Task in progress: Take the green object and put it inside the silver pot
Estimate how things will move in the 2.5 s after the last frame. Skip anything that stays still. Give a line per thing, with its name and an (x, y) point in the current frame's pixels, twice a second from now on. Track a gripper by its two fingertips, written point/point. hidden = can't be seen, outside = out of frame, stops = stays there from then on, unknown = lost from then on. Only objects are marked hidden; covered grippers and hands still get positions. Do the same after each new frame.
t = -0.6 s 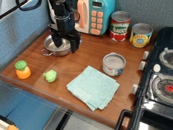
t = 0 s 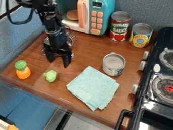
light green toy broccoli: (50, 76) (49, 75) (49, 77) (51, 71) (53, 38) (58, 40)
black robot gripper: (51, 62)/(66, 67) (39, 71)/(54, 77) (42, 78)/(55, 84) (45, 72)/(57, 77) (47, 40)/(60, 43) (51, 42)/(64, 45)

